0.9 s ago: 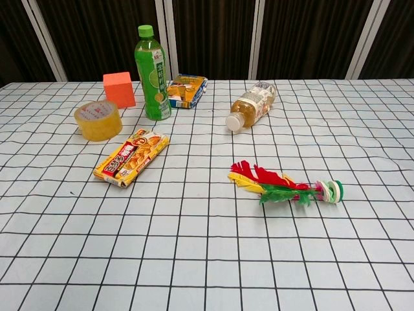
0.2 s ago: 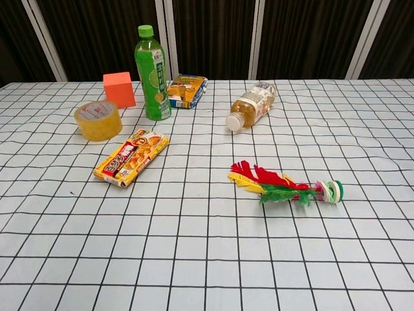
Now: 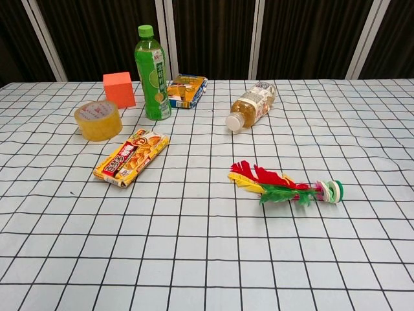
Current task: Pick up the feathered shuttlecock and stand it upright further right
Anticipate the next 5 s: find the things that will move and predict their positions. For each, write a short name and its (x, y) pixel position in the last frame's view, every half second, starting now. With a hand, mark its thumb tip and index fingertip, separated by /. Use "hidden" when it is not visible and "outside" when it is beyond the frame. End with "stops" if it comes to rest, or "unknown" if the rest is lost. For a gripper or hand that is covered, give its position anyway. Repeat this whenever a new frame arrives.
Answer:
colorful feathered shuttlecock: (287, 186) (287, 186) (287, 186) (287, 186) (286, 185) (282, 178) (276, 155) (292, 128) (297, 118) (322, 120) (342, 121)
robot hand with orange thumb tip: outside (392, 142)/(371, 100) (259, 178)/(251, 154) (242, 174)/(238, 159) (246, 167)/(242, 157) (245, 152)/(244, 146) (253, 119)/(254, 114) (287, 89)/(289, 83) (319, 86)/(321, 76) (337, 81)/(336, 72) (355, 79)/(355, 70)

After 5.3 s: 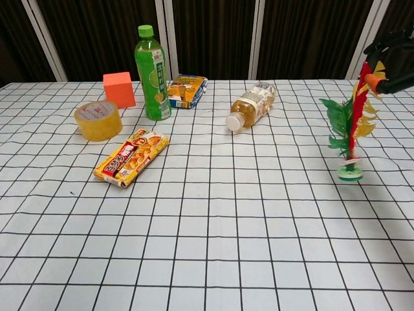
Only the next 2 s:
colorful feathered shuttlecock: (353, 121) (362, 124) (359, 122) (372, 134) (388, 157)
robot hand with orange thumb tip: (367, 78)/(367, 69) (377, 88)/(378, 80) (384, 93)/(387, 82) (391, 102)/(395, 91) (409, 85)/(413, 66)

